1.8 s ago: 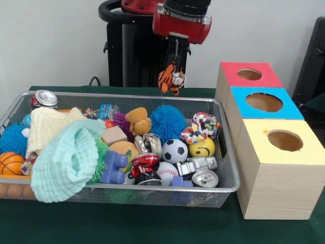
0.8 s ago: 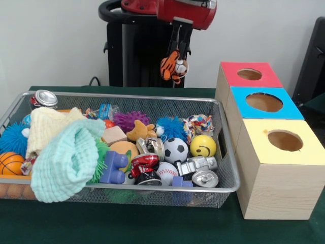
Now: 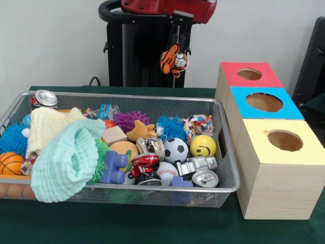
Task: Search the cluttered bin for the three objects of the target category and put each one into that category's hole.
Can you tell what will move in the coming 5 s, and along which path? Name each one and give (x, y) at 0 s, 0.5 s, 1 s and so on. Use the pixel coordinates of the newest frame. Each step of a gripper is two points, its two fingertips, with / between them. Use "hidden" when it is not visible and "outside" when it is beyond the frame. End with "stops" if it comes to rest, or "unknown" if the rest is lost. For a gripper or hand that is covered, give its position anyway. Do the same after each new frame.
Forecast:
orange tiger plush toy: (174, 61) (186, 61) (201, 56) (213, 47) (224, 41) (231, 40) (229, 51) (234, 54) (241, 56) (247, 60) (244, 68)
gripper: (172, 50)/(171, 50) (184, 50)/(184, 50) (203, 46)/(203, 46) (213, 37)/(213, 37) (223, 31)/(223, 31) (230, 31)/(230, 31) (228, 42)/(228, 42) (230, 47)/(230, 47) (241, 46)/(241, 46) (246, 52)/(246, 52) (242, 60)/(242, 60)

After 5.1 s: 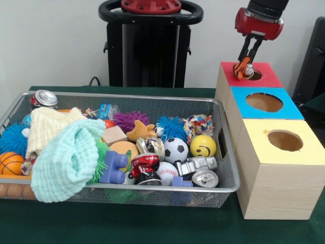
orange tiger plush toy: (243, 69) (244, 66) (246, 64) (246, 64) (246, 65) (247, 66) (250, 66) (253, 71) (252, 74) stops
gripper: (241, 61)/(241, 61) (241, 58)/(241, 58) (245, 56)/(245, 56) (245, 57)/(245, 57) (241, 59)/(241, 59) (242, 60)/(242, 60) (246, 57)/(246, 57) (251, 61)/(251, 61) (247, 67)/(247, 67) (247, 67)/(247, 67) (244, 66)/(244, 66)

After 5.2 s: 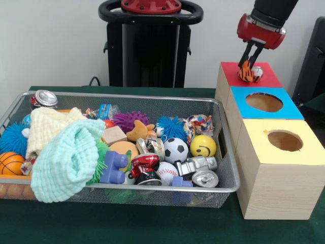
gripper: (240, 67)/(240, 67) (232, 69)/(232, 69) (231, 69)/(231, 69) (231, 69)/(231, 69) (238, 68)/(238, 68) (239, 68)/(239, 68) (248, 73)/(233, 69) (247, 74)/(232, 69) (248, 73)/(233, 69) (250, 69)/(239, 65) (242, 67)/(242, 67)

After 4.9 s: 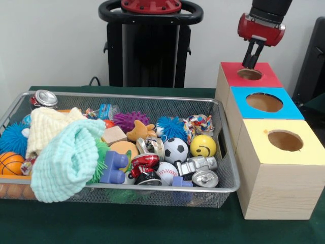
gripper: (244, 66)/(244, 66) (240, 68)/(240, 68) (220, 81)/(220, 81) (216, 81)/(210, 80) (204, 104)/(187, 102) (202, 111)/(186, 109) (193, 112)/(176, 111) (182, 110)/(165, 109) (178, 115)/(161, 114) (173, 121)/(155, 121) (164, 120)/(146, 120)

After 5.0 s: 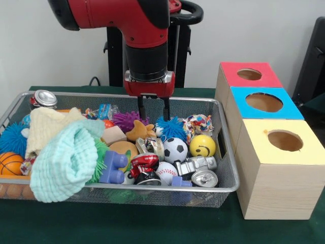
tan plush animal: (141, 132) (141, 132) (141, 132) (141, 133) (142, 135) (148, 134) (150, 138) (152, 145) (152, 151) (152, 147) (158, 130)
purple spiky ball: (131, 124) (131, 124) (131, 124) (131, 124) (133, 124) (138, 125) (140, 127) (138, 132) (136, 136) (138, 135) (146, 131)
blue spiky ball with eyes: (171, 130) (171, 130) (171, 130) (171, 130) (172, 130) (175, 131) (178, 132) (177, 136) (178, 139) (178, 138) (178, 135)
small soccer ball: (175, 150) (175, 150) (175, 150) (175, 150) (175, 150) (175, 151) (175, 152) (174, 156) (174, 161) (174, 160) (176, 158)
crushed gold can: (150, 149) (150, 149) (150, 149) (149, 149) (149, 150) (149, 150) (151, 152) (149, 155) (146, 157) (146, 156) (149, 154)
gripper: (161, 119)/(143, 118) (155, 118)/(137, 117) (150, 121)/(133, 121) (150, 124)/(134, 125) (153, 127)/(137, 128) (161, 128)/(145, 129) (164, 135)/(147, 136) (159, 148)/(142, 149) (153, 162)/(149, 162) (154, 154)/(151, 154) (163, 127)/(159, 127)

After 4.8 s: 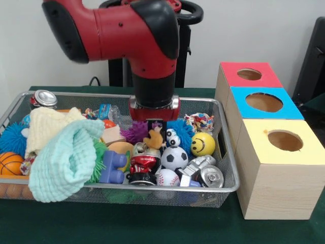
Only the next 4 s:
tan plush animal: (154, 139) (167, 109) (173, 96) (174, 93) (179, 101) (182, 111) (183, 114) (183, 116) (182, 117)
purple spiky ball: (141, 134) (156, 123) (162, 112) (164, 109) (167, 116) (166, 121) (164, 123) (164, 123) (162, 120)
blue spiky ball with eyes: (178, 136) (176, 133) (169, 139) (167, 140) (167, 140) (166, 141) (164, 142) (162, 143) (161, 142)
crushed gold can: (147, 153) (154, 156) (151, 156) stops
gripper: (158, 141)/(154, 141) (170, 113)/(166, 113) (176, 98)/(172, 98) (176, 95)/(172, 95) (179, 101)/(176, 101) (190, 113)/(178, 114) (190, 115)/(173, 116) (191, 118)/(175, 119) (182, 120)/(180, 120)

